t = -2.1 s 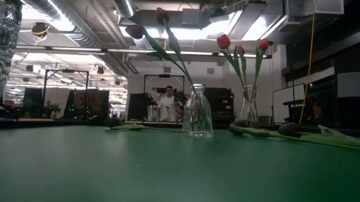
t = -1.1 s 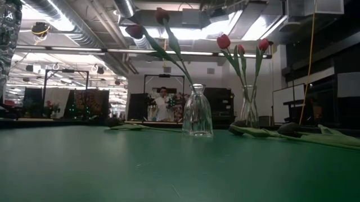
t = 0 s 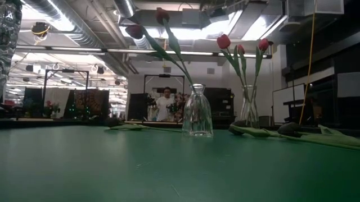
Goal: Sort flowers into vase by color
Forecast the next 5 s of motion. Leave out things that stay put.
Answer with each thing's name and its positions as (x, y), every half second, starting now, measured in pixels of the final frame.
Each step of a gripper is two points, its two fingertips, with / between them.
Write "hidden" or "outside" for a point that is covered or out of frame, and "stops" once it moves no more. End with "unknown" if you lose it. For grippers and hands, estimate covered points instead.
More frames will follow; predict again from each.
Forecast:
red tulip: hidden hidden hidden hidden hidden hidden hidden (180, 16) (184, 20) (186, 27) (180, 41)
robot's left gripper: outside outside outside outside outside outside (182, 20)/(182, 20) (187, 38)/(187, 38) (192, 30)/(192, 30) (194, 50)/(194, 50) (192, 59)/(195, 58)

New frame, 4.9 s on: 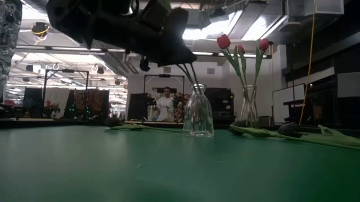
red tulip: (181, 39) (177, 49) stops
black tulip: (136, 126) (136, 126) (136, 126) (136, 126) (136, 126) (136, 126) (136, 126) (136, 126) (132, 125) (120, 124) (109, 126)
robot's left gripper: (194, 59)/(196, 58) (173, 70)/(179, 66) (128, 93)/(129, 93) (131, 101)/(131, 101) (132, 63)/(134, 63) (126, 101)/(126, 100) (125, 113)/(124, 113) (123, 128)/(121, 128) (120, 129)/(120, 129) (111, 104)/(111, 104) (91, 74)/(91, 74)

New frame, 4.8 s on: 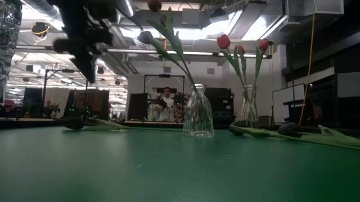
black tulip: (109, 126) (109, 126) (109, 126) (109, 126) (109, 126) (109, 126) (98, 120) (84, 113) (63, 91) (65, 42) (79, 16)
robot's left gripper: (94, 84)/(94, 84) (116, 73)/(116, 74) (115, 75)/(115, 76) (112, 81)/(112, 82) (100, 96)/(103, 96) (106, 120)/(105, 120) (109, 134)/(107, 135) (97, 131)/(97, 131) (67, 97)/(67, 97) (72, 49)/(72, 49) (87, 19)/(87, 19)

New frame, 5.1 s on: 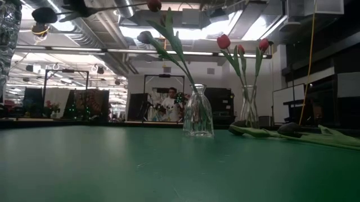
red tulip: (176, 49) (179, 39) (181, 17) (151, 13) (159, 16) (142, 65) (118, 147) (139, 145) stops
black tulip: (82, 11) (82, 8) (90, 1) (91, 1) (93, 0) hidden hidden (104, 1) (121, 2) hidden hidden
robot's left gripper: (87, 17)/(87, 17) (88, 15)/(87, 15) outside outside outside outside outside (115, 2)/(115, 2) (132, 1)/(132, 1) outside outside

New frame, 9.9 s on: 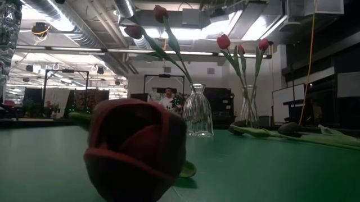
red tulip: (139, 145) (139, 145) (139, 145) (139, 145) (139, 145) (139, 145) (116, 147) (76, 151) (73, 150) stops
robot's right gripper: outside outside outside outside (157, 40)/(136, 45) (155, 129)/(126, 112) (155, 140)/(133, 128) (142, 137)/(141, 136) (137, 99)/(137, 99) (140, 86)/(127, 84) (151, 93)/(117, 90)

